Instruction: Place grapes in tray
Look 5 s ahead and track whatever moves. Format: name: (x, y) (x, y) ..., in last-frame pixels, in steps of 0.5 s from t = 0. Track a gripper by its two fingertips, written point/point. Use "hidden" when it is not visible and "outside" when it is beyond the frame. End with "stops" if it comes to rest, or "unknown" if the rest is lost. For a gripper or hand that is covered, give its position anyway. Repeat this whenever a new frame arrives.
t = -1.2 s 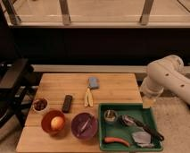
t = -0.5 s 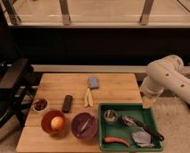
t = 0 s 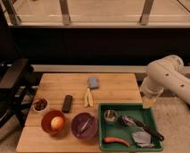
robot's right gripper: (146, 108)/(142, 91) (146, 108)/(142, 91) (146, 108)/(142, 90) (132, 100)/(127, 83) (111, 95)/(104, 77) (104, 94)/(95, 77) (101, 95)/(92, 79) (79, 95)/(68, 80) (61, 100)/(48, 87) (48, 109)/(34, 99) (43, 110)/(33, 103)

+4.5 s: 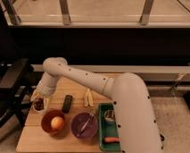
bunch of dark red grapes: (40, 104) (42, 104) (44, 103) (51, 97) (60, 91) (71, 86) (93, 87) (116, 93) (137, 106) (153, 118) (148, 117)
white cup: (41, 107) (43, 106) (44, 105) (45, 104) stops
robot's right gripper: (48, 109)/(34, 99) (43, 110)/(33, 103) (41, 104)/(39, 103) (42, 102)/(41, 101) (46, 89)/(45, 88) (66, 80)/(65, 79) (90, 81)/(90, 79) (113, 87)/(113, 85) (136, 97)/(135, 95) (156, 118)/(156, 103) (154, 119)/(154, 97)

